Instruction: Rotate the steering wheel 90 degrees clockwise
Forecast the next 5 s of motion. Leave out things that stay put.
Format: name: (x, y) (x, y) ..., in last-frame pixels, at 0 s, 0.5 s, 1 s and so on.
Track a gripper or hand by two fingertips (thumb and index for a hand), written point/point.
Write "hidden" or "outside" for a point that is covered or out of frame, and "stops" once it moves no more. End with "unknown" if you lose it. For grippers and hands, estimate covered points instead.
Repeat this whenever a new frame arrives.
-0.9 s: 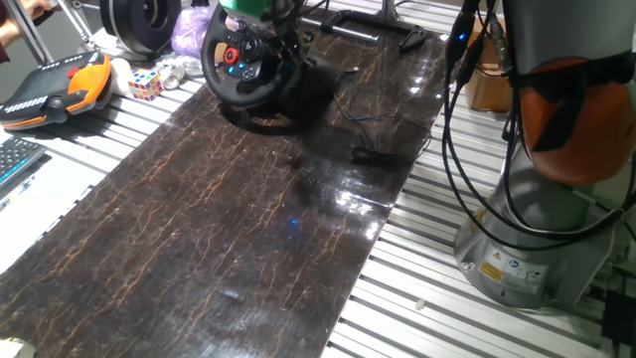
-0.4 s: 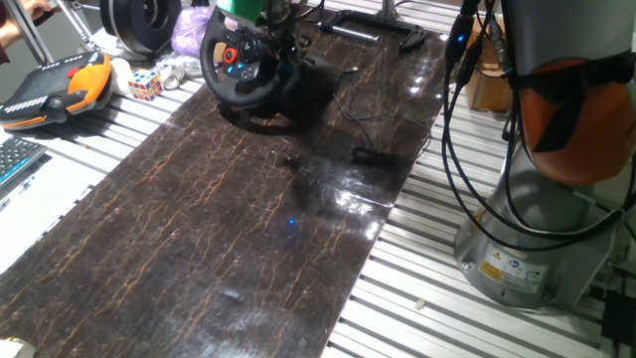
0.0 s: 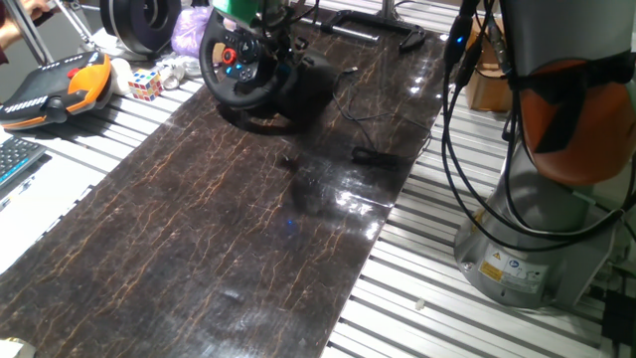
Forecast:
human hand: (29, 21)/(44, 11) (29, 22)/(44, 12) (30, 24)/(44, 15) (30, 24)/(44, 14) (29, 23)/(44, 13) (27, 19)/(41, 9) (20, 24)/(32, 13) (8, 68)/(13, 55) outside outside outside
gripper: (285, 54)/(295, 59) (283, 55)/(294, 61) (285, 60)/(296, 66) (285, 60)/(296, 66) (283, 58)/(298, 67) (273, 46)/(304, 63) (277, 29)/(308, 41) (293, 24)/(309, 28) (302, 23)/(302, 23) (294, 37)/(294, 37) (290, 46)/(290, 46)

